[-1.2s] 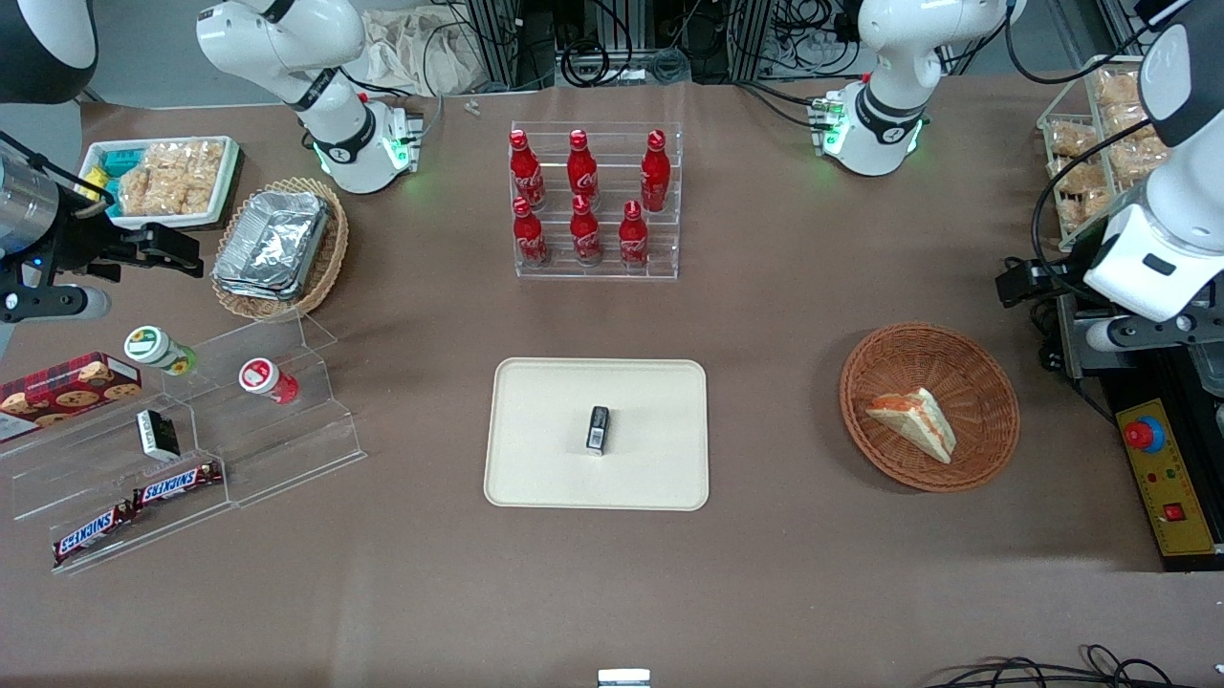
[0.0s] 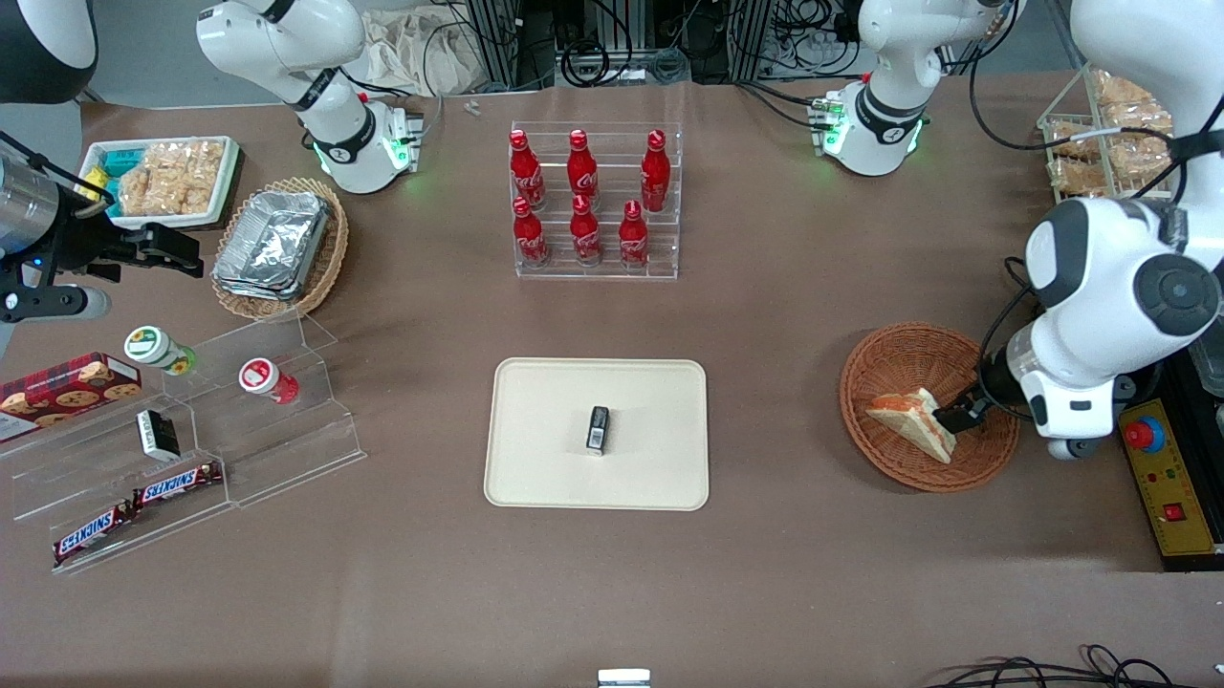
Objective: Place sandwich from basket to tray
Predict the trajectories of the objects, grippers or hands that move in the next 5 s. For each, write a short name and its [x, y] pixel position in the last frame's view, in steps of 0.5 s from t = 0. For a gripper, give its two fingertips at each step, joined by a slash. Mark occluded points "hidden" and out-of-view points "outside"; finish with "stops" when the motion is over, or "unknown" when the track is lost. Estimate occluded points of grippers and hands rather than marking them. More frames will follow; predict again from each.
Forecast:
triangular wrapped sandwich: [914, 420] [914, 420] [914, 420] [914, 420] [920, 422] [936, 419] [858, 415] [711, 411] [680, 416] hidden hidden
gripper: [951, 426]/[986, 383] [938, 440]/[964, 395] [928, 444]/[954, 399] [910, 438]/[933, 403] [910, 431]/[920, 416] [962, 411]/[969, 401] [841, 407]/[853, 402] [700, 403]/[712, 402] [675, 412]/[685, 412] [664, 402]/[677, 402] [662, 402]/[712, 400]

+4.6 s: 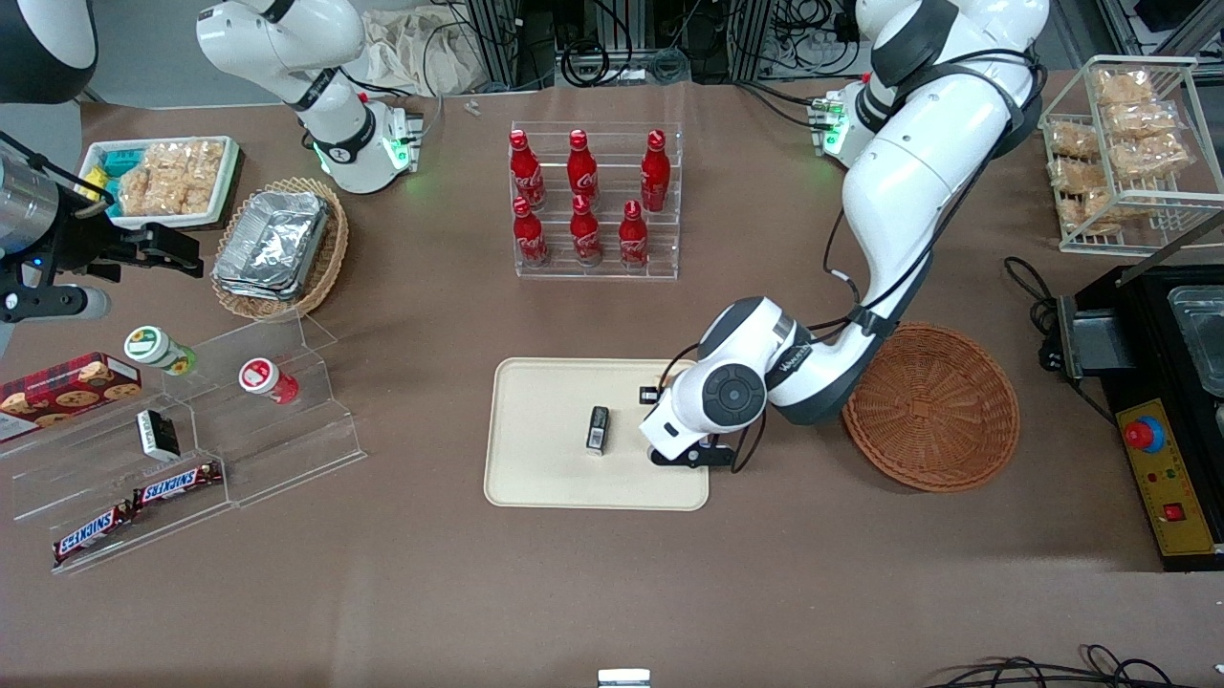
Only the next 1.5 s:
gripper: [660, 403]/[682, 403] [678, 402]/[733, 398] [775, 372]/[837, 362] [897, 310]/[967, 303]

